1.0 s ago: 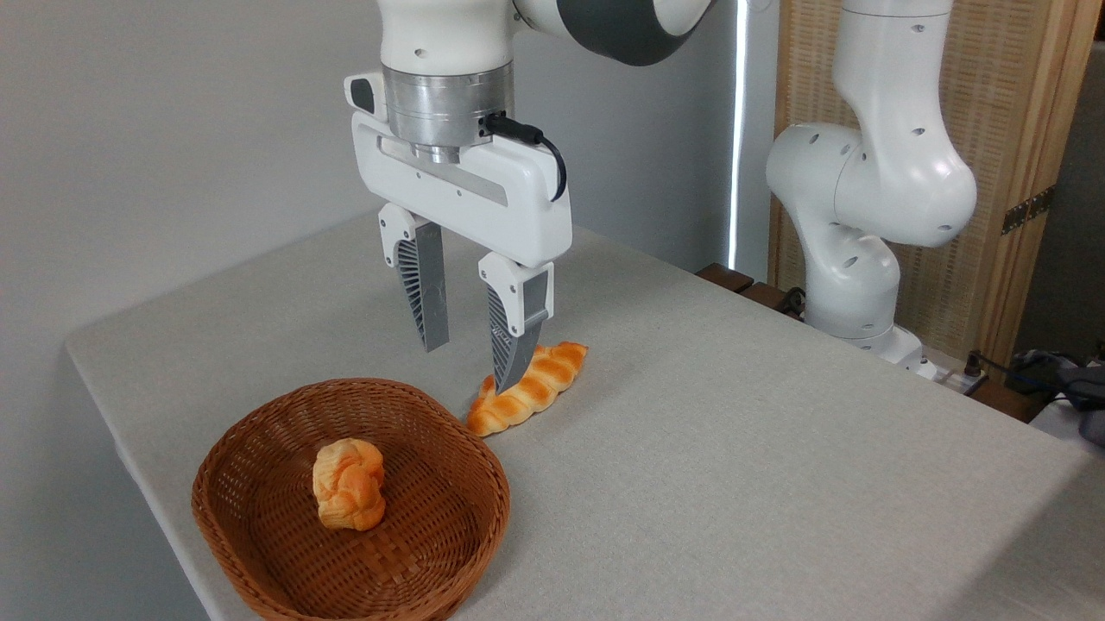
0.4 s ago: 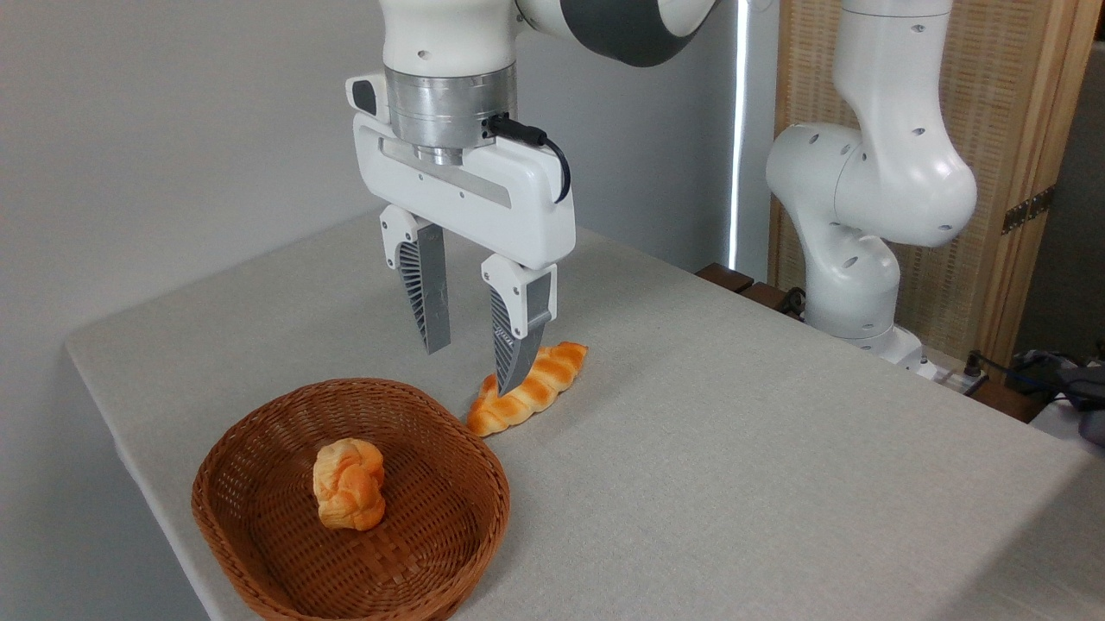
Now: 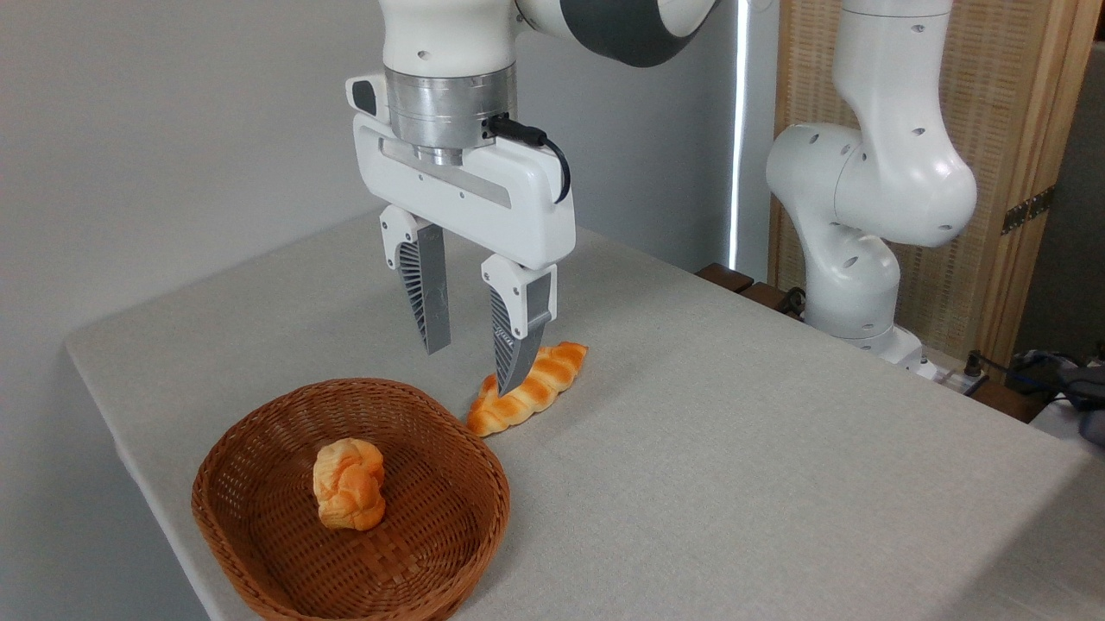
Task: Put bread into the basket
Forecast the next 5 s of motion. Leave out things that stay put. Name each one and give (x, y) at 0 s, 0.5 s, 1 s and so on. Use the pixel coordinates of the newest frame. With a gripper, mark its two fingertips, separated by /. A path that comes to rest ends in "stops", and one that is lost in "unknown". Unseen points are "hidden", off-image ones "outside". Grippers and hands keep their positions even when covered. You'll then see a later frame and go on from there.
long braided bread loaf: (527, 386) (527, 386) (527, 386) (527, 386) (527, 386) (527, 386) (526, 386) (523, 384) (511, 373) (497, 362) (463, 355)
robot gripper: (433, 352)/(504, 393) (445, 361)/(514, 402) (477, 369)/(539, 412) (495, 358)/(551, 394) (492, 364)/(546, 398) (485, 374)/(537, 409) (487, 375)/(535, 407) (492, 375)/(524, 399) (481, 362)/(513, 385) (467, 349)/(499, 372) (434, 341)/(468, 365)

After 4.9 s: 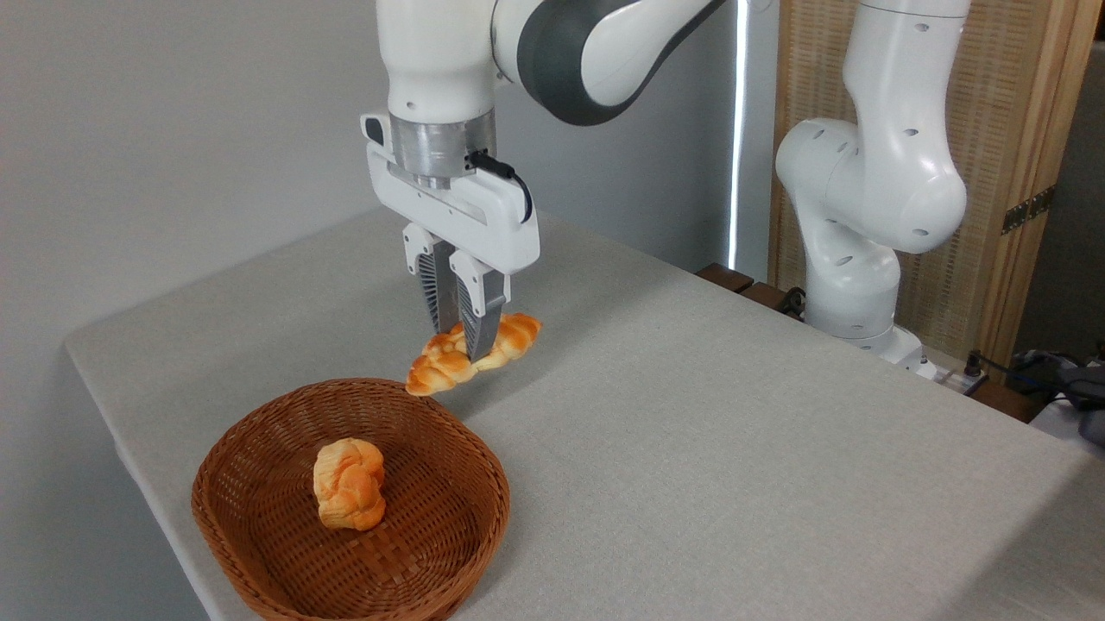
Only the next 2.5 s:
long braided bread loaf: (473, 352) (421, 369) (363, 427) (342, 471) (363, 505) (396, 540)
robot gripper: (444, 338)/(477, 362) (394, 352)/(433, 378) (334, 409)/(377, 438) (301, 430)/(359, 472) (302, 424)/(370, 473) (314, 414)/(382, 464)

